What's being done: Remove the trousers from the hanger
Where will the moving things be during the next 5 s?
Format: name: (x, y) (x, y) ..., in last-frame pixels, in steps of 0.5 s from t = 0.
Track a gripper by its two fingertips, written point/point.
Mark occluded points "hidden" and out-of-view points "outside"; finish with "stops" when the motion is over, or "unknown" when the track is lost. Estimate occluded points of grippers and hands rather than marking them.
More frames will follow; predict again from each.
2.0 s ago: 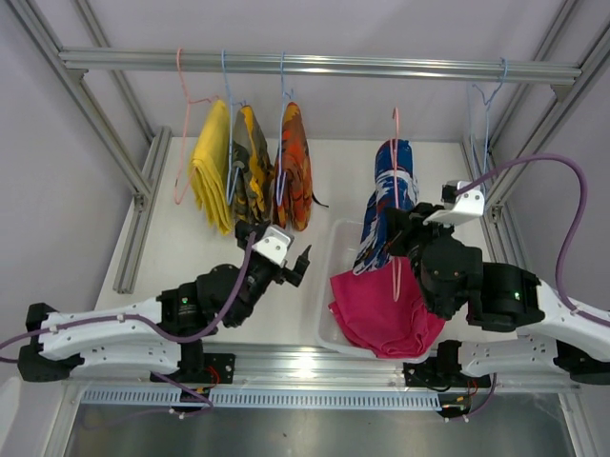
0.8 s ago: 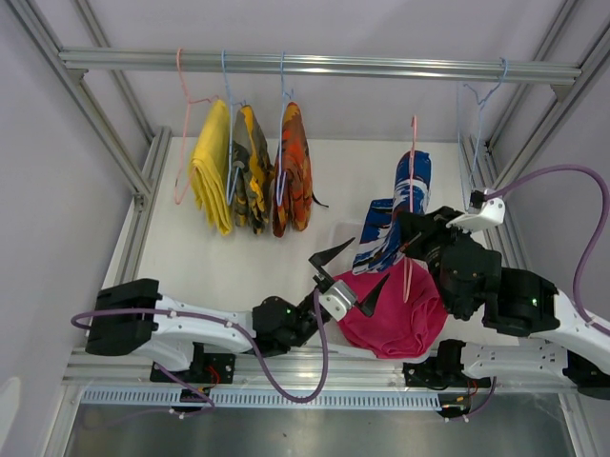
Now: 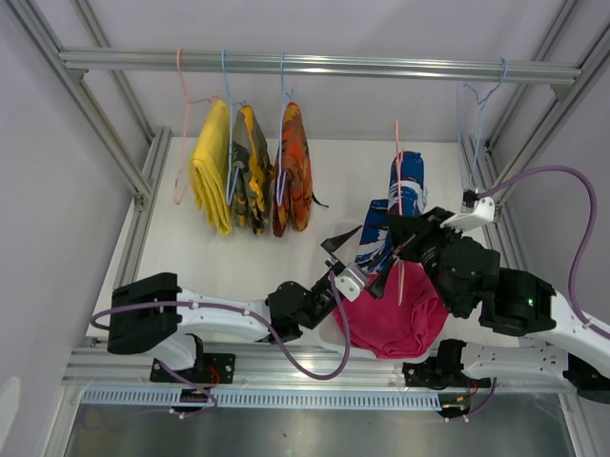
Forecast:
blue patterned trousers: (393, 214) (394, 214) (396, 214) (399, 212) (391, 208) (378, 202) (363, 207) (355, 215) (346, 224) (292, 216) (287, 242)
pink wire hanger: (400, 209) (400, 210) (400, 214) (409, 219) (416, 219) (418, 216) (412, 220) (401, 228) (391, 237) (393, 249) (440, 241)
left gripper: (362, 226)/(394, 260) (362, 217)/(394, 252) (371, 216)/(400, 250) (384, 226)/(405, 247) (380, 224)/(394, 237) (369, 214)/(378, 224) (352, 208)/(359, 218) (334, 208)/(341, 218) (317, 208)/(323, 217) (273, 205)/(279, 214) (278, 222)/(284, 231)
right gripper: (388, 214)/(392, 218) (388, 217)/(392, 221) (387, 223)/(390, 227) (395, 228)/(399, 231) (401, 232)/(405, 236) (404, 237)/(407, 242) (402, 242)/(405, 247) (398, 247)/(401, 251) (393, 252)/(396, 256) (396, 260)/(399, 264) (443, 253)/(446, 256)

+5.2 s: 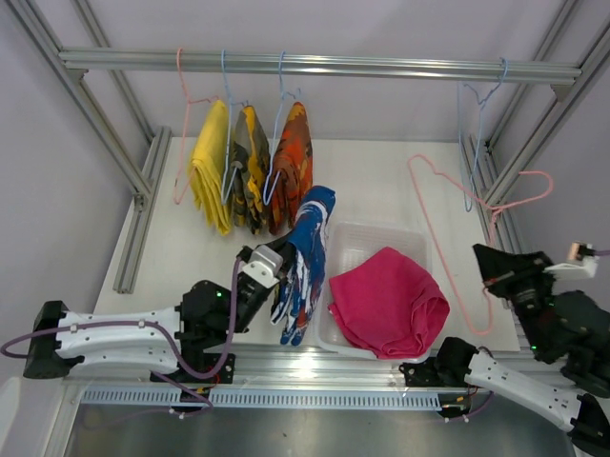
blue patterned trousers: (305, 264) (318, 264) (319, 251) (343, 261) (368, 278) (376, 297) (380, 303) (384, 307) (379, 309) stops
pink wire hanger: (470, 230) (494, 243) (486, 259) (481, 265) (478, 266) (477, 266) (478, 266) (480, 266) (493, 262) (491, 261) (488, 261)
left gripper: (295, 234)/(301, 242) (316, 241)/(322, 249) (313, 230)/(318, 238) (350, 246)/(356, 255) (385, 255)/(405, 276) (385, 263)/(426, 310) (369, 266)/(413, 312) (350, 278)/(389, 306) (346, 271)/(391, 313) (355, 259)/(403, 301) (364, 254)/(410, 296)
right gripper: (474, 245)/(477, 248) (494, 256)/(497, 260) (489, 268)/(492, 272) (484, 273)/(487, 277) (482, 273)/(485, 277) (481, 273)/(484, 277) (483, 273)/(486, 277) (485, 273)/(488, 277) (497, 272)/(499, 276) stops

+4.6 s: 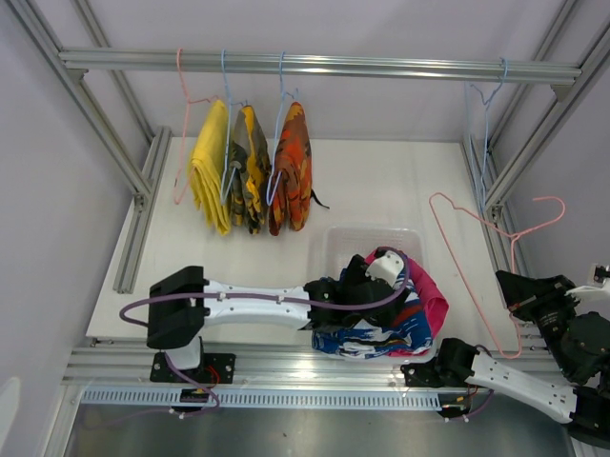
pink wire hanger: (491, 261) (487, 261) (485, 254) (466, 235) (445, 200) (449, 170) (450, 149) (445, 137) (444, 122) (447, 121) (444, 130)
left gripper: (356, 256)/(405, 298) (366, 253)/(411, 296) (350, 253)/(397, 293) (319, 251)/(368, 287) (291, 226)/(330, 253) (256, 201)/(291, 225) (236, 195)/(276, 219) (232, 195)/(272, 217) stops
right gripper: (496, 271)/(498, 275) (493, 270)/(496, 274) (491, 264)/(494, 268) (472, 244)/(475, 248) (448, 216)/(451, 219) (448, 185)/(452, 187) (449, 162)/(453, 164) (447, 147)/(451, 149) (446, 130)/(450, 132) (447, 131)/(451, 133) (444, 145)/(451, 142)

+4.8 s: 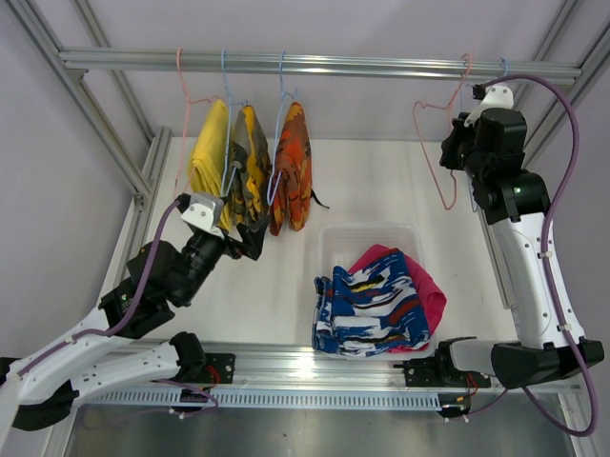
blue wire hanger: (280, 129) (280, 129) (280, 129) (280, 129) (280, 129) (279, 129) (277, 127) (275, 127) (277, 123) (285, 117) (292, 111)
left gripper: (230, 195)/(270, 214) (226, 195)/(268, 213) (200, 191)/(245, 201) (177, 188)/(223, 191) (176, 188)/(222, 191) (176, 188)/(222, 190) (180, 188)/(225, 191) (185, 189)/(228, 192) (188, 189)/(231, 194) (191, 189)/(234, 195) (193, 189)/(236, 196)
right gripper: (444, 141)/(448, 143) (443, 154)/(457, 139) (443, 151)/(457, 157) (399, 137)/(411, 165) (321, 128)/(338, 146) (263, 129)/(283, 139) (258, 137)/(270, 142) (264, 136)/(268, 139) (269, 129)/(273, 133) (278, 119)/(282, 122) (286, 108)/(290, 112)

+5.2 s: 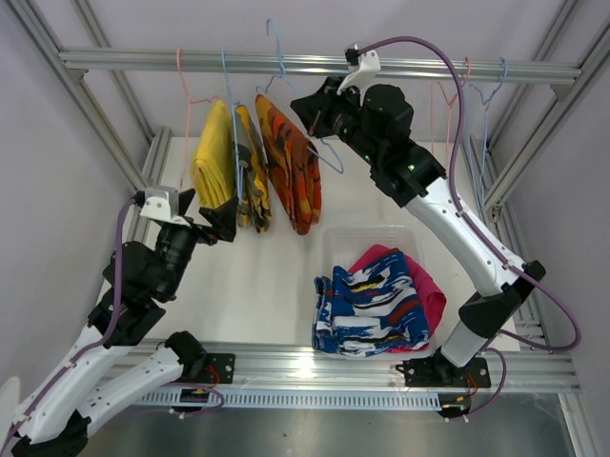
orange camouflage trousers: (292, 164) (299, 184) (294, 202) (296, 203) (292, 211) (288, 219) (290, 220) (291, 221) (291, 224) (288, 230) (284, 237)
blue wire hanger: (295, 108) (308, 137) (304, 165) (304, 169) (304, 178) (304, 186) (305, 187) (307, 190) (306, 198) (304, 208) (301, 213)
left gripper: (194, 189)/(237, 197) (230, 197)/(271, 219) (267, 211)/(312, 242) (268, 208)/(313, 236) (269, 207)/(312, 234) (271, 207)/(311, 232) (280, 211)/(316, 240) (286, 217)/(311, 237) (289, 224)/(300, 233) (282, 225)/(291, 232) (272, 224)/(281, 230)
right gripper: (291, 103)/(295, 107) (306, 132)/(309, 136) (303, 158)/(307, 161) (302, 165)/(306, 168) (304, 174)/(308, 177) (306, 183)/(310, 186) (305, 184)/(309, 187) (308, 187)/(312, 190) (304, 196)/(308, 199) (300, 207)/(303, 210) (302, 209)/(306, 212)

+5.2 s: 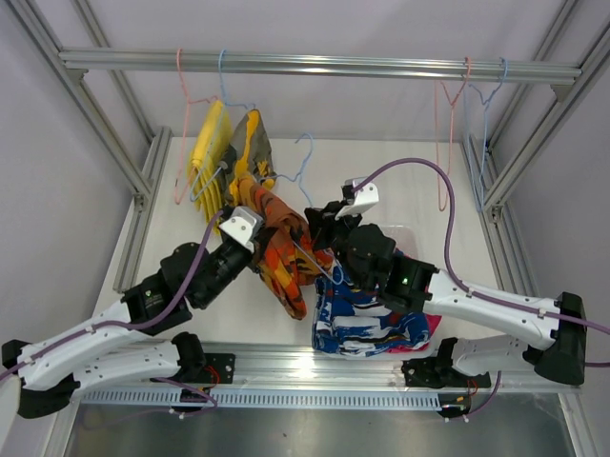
orange camouflage trousers: (282, 240) (277, 224) (252, 226) (246, 248) (268, 267) (296, 272) (321, 278) (343, 292) (366, 306) (382, 314) (385, 312)
blue wire hanger: (298, 214) (306, 226) (323, 230) (368, 203) (413, 178) (426, 186) (433, 194) (444, 203) (456, 213) (465, 219) (471, 220)
left gripper: (268, 223)/(275, 229) (260, 203)/(265, 209) (230, 195)/(232, 199) (228, 218)/(230, 223) (262, 247)/(263, 252) (297, 253)/(299, 258) (323, 255)/(330, 264) (339, 252)/(359, 272) (355, 249)/(388, 279) (366, 247)/(406, 287) (370, 249)/(401, 294)
right gripper: (305, 209)/(309, 212) (310, 222)/(314, 224) (325, 227)/(329, 229) (371, 205)/(374, 207) (417, 184)/(421, 187) (430, 192)/(434, 195) (437, 200)/(441, 201) (449, 209)/(452, 211) (460, 218)/(464, 220) (470, 225)/(474, 227) (477, 226)/(481, 228)

